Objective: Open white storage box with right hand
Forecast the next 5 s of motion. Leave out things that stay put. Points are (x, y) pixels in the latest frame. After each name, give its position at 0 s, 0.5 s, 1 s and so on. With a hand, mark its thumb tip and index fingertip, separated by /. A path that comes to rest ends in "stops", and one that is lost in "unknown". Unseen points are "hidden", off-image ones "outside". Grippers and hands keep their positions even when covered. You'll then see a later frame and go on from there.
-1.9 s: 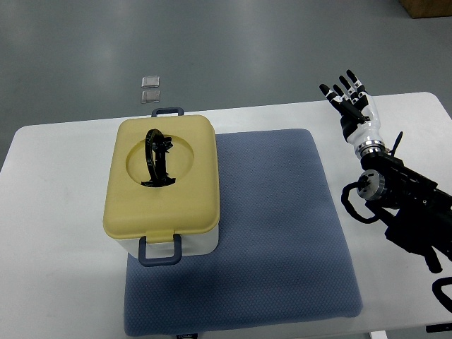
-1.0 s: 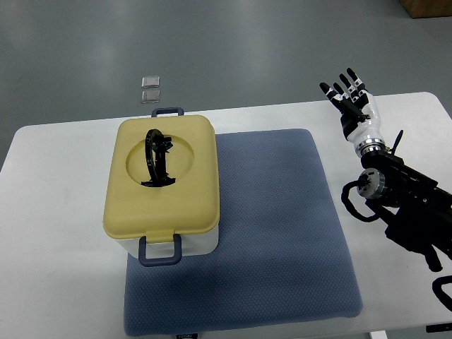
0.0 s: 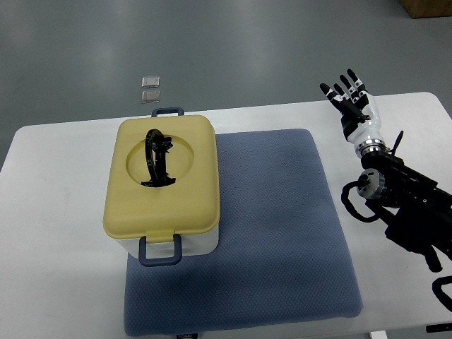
white and black robot hand: (322, 85)/(350, 71) (324, 85)/(353, 71) (323, 86)/(352, 72) (323, 86)/(352, 72) (325, 86)/(354, 72) (325, 83)/(354, 69) (309, 75)/(332, 54) (270, 64)/(280, 24) (231, 67)/(218, 14) (198, 120)/(129, 86) (189, 150)/(121, 140)

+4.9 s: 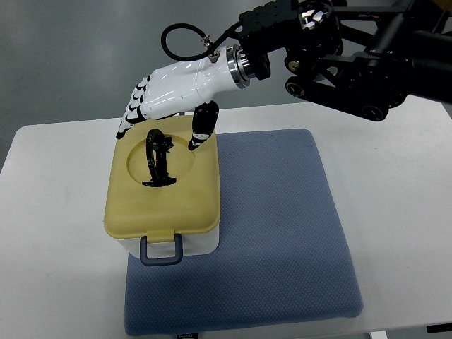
yellow box lid with black handle: (162, 178) (162, 178) (162, 178) (166, 176) (170, 166) (184, 138) (240, 126) (263, 135) (276, 147) (289, 160) (285, 174)
white and black robot hand: (190, 148)/(118, 137) (184, 155)/(133, 153) (179, 159)/(145, 162) (179, 155)/(155, 160) (177, 141)/(156, 148) (201, 109)/(179, 112) (258, 89)/(234, 92) (283, 99)/(259, 101) (298, 114)/(276, 116) (314, 130)/(292, 131) (303, 145)/(282, 147)

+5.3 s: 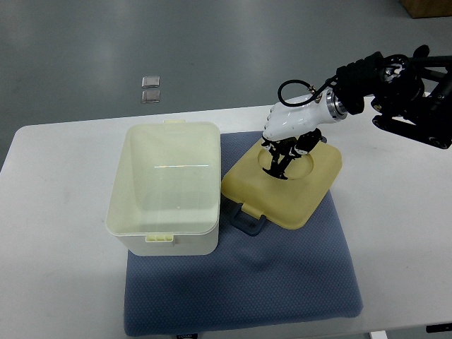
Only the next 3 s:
yellow box lid with black handle: (282, 182) (275, 188) stops
white and black robot hand: (295, 153)/(273, 155) (287, 168)/(268, 171) (293, 176)/(239, 163) (270, 136)/(234, 88) (277, 119)/(263, 73) (291, 109)/(300, 75) (303, 100)/(330, 76)

